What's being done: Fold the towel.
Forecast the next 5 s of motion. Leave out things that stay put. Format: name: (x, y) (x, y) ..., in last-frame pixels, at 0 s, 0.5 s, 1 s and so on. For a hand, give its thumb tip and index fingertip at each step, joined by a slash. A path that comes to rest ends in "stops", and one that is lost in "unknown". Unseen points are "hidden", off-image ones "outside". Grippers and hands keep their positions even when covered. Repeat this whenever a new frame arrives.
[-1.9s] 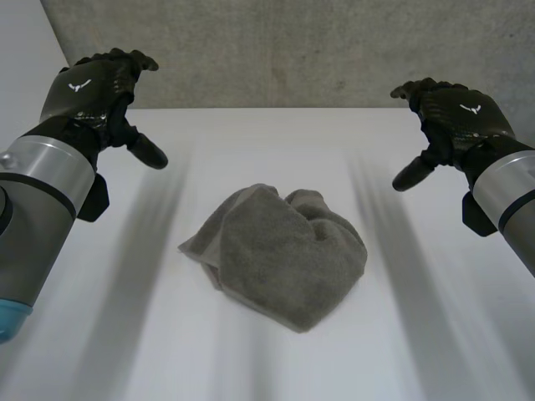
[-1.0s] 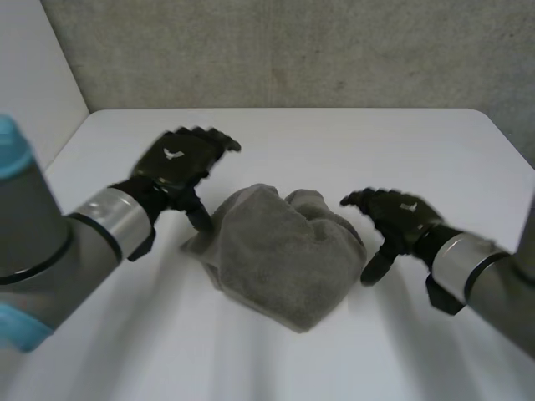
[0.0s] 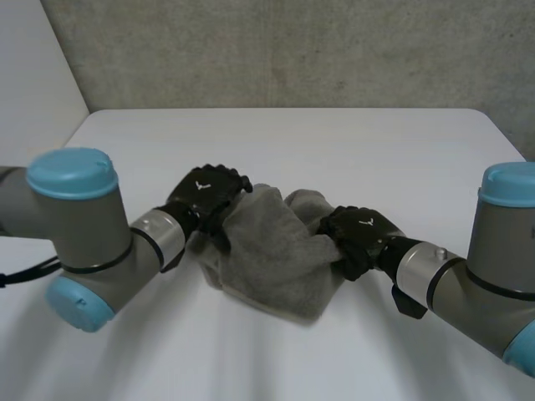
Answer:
gray towel: (275, 251) (273, 208) (272, 202) (267, 240) (263, 240) (260, 238) (258, 236) (257, 237) (259, 239) (260, 242) (259, 230)
left robot hand: (226, 249)/(249, 189) (212, 191)/(227, 153) (199, 182)/(207, 151) (178, 240)/(189, 190) (170, 301)/(194, 255) (171, 279)/(191, 237) (167, 266)/(183, 220) (136, 258)/(152, 212) (139, 259)/(153, 220) (151, 261)/(162, 232) (155, 238)/(163, 216)
right robot hand: (338, 266)/(322, 234) (342, 195)/(323, 165) (329, 168)/(300, 130) (346, 223)/(307, 149) (384, 309)/(355, 236) (380, 290)/(352, 236) (379, 271)/(356, 223) (378, 269)/(357, 221) (377, 267)/(357, 226) (376, 264)/(356, 231) (379, 231)/(361, 206)

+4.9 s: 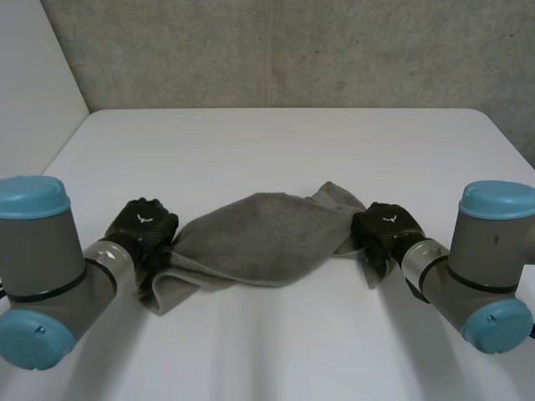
gray towel: (261, 244) (251, 175) (252, 144) (258, 176) (250, 201) (250, 202) (251, 204) (250, 199) (263, 191) (284, 186) (282, 189)
left robot hand: (160, 263)/(170, 241) (133, 138)/(138, 116) (116, 105)/(122, 85) (117, 196)/(128, 179) (121, 238)/(133, 220) (125, 248)/(139, 226) (130, 257)/(144, 233) (124, 249)/(138, 227) (98, 212)/(110, 194) (70, 172)/(79, 157) (77, 179)/(86, 164)
right robot hand: (374, 262)/(356, 235) (398, 105)/(383, 89) (402, 66)/(389, 53) (383, 182)/(370, 166) (377, 232)/(365, 220) (381, 240)/(368, 226) (384, 248)/(370, 232) (394, 239)/(381, 221) (422, 198)/(412, 180) (455, 149)/(445, 135) (457, 155)/(447, 141)

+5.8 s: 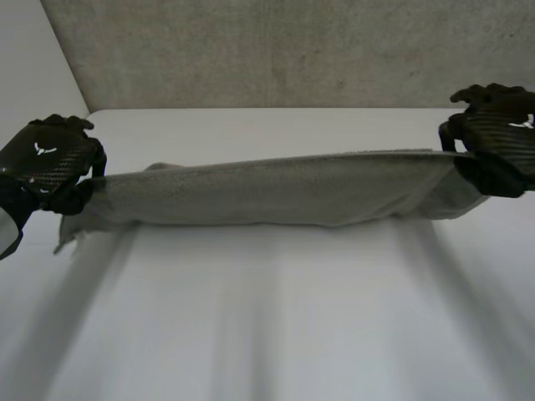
gray towel: (280, 192) (275, 214) (276, 215) (278, 215) (276, 217) (275, 218) (275, 218) (294, 219) (355, 230) (308, 231) (296, 231)
left robot hand: (89, 190)/(98, 176) (120, 185)/(130, 170) (138, 187)/(151, 166) (141, 194)/(156, 163) (121, 199)/(142, 144) (114, 207)/(137, 143) (115, 216)/(139, 154) (114, 217)/(138, 155) (114, 217)/(137, 155) (113, 217)/(136, 155) (166, 198)/(192, 129)
right robot hand: (459, 165)/(449, 151) (440, 183)/(425, 165) (418, 190)/(401, 167) (420, 203)/(398, 169) (431, 228)/(402, 171) (434, 246)/(403, 192) (432, 259)/(402, 226) (463, 250)/(439, 224) (533, 206)/(531, 171) (228, 236)/(209, 216) (340, 221)/(301, 148)

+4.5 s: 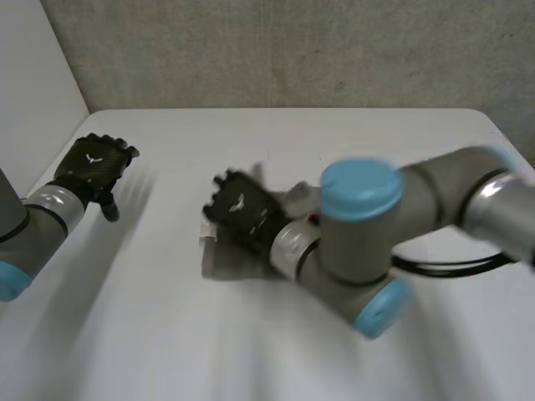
gray towel: (308, 231) (296, 231) (295, 231) (295, 231) (296, 234) (298, 238) (299, 241) (283, 241) (260, 241) stops
left robot hand: (113, 217)/(136, 155) (166, 198)/(192, 129) (253, 240)/(284, 176) (230, 238)/(248, 177) (230, 228)/(245, 169) (242, 220)/(259, 161) (233, 221)/(252, 160) (184, 223)/(199, 159) (167, 196)/(178, 126) (218, 201)/(232, 129) (245, 247)/(264, 181)
right robot hand: (228, 236)/(209, 216) (340, 221)/(301, 148) (371, 276)/(339, 218) (381, 278)/(351, 240) (385, 279)/(356, 245) (388, 283)/(360, 250) (391, 286)/(363, 253) (323, 277)/(299, 248) (251, 249)/(226, 203) (304, 238)/(273, 161) (304, 249)/(285, 181)

